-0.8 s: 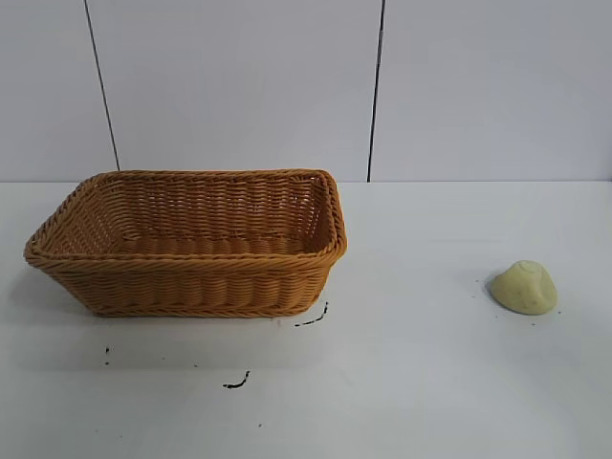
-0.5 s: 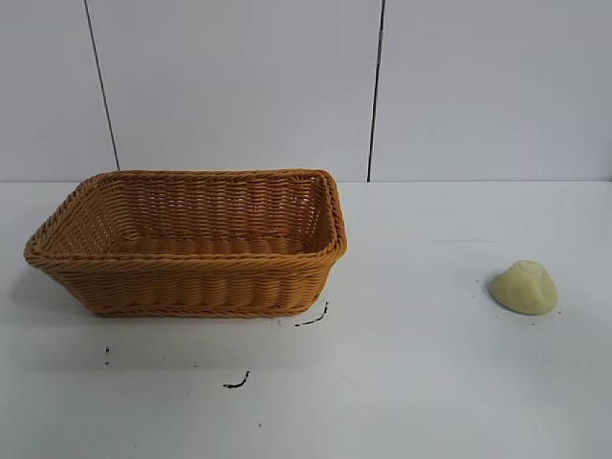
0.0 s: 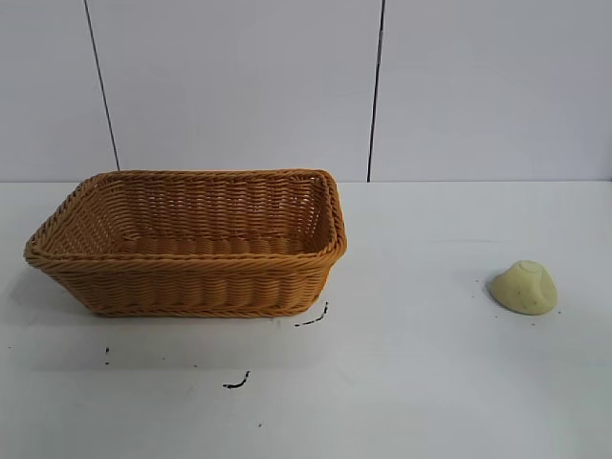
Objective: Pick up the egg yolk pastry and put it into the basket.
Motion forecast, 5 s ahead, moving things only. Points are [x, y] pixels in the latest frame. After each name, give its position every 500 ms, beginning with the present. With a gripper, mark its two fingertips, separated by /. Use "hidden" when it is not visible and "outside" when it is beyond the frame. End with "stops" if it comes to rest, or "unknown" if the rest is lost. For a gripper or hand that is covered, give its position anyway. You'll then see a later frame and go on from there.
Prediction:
pale yellow egg yolk pastry: [524, 288] [524, 288] [524, 288] [524, 288] [524, 288] [524, 288] [525, 288] [525, 287] [531, 275] [541, 177] [497, 106]
black robot gripper: outside outside [587, 124]/[610, 128] [522, 205]/[610, 208] [508, 227]/[599, 230] [489, 259]/[577, 264] [484, 282]/[572, 286] [505, 293]/[555, 294] [523, 285]/[556, 277] [535, 188]/[564, 177] [490, 117]/[521, 103]

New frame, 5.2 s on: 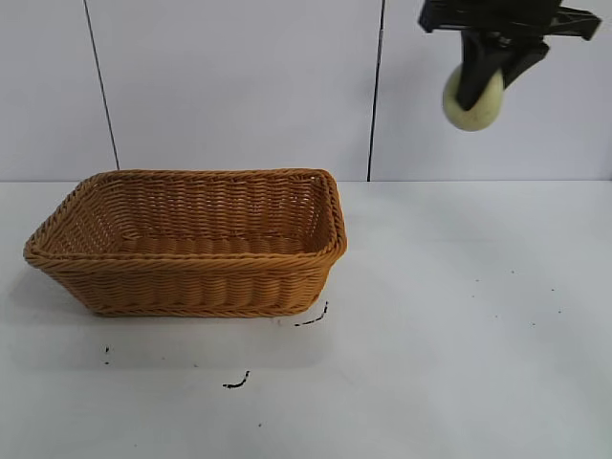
pale yellow egg yolk pastry: [472, 98] [299, 107] [228, 204] [216, 232] [217, 240] stops
black robot gripper: [466, 109]/[497, 94] [295, 122]/[325, 104] [224, 219]/[248, 206] [203, 223]/[243, 212] [186, 157]/[267, 145] [303, 133]/[377, 127] [459, 120]/[534, 120] outside outside outside outside

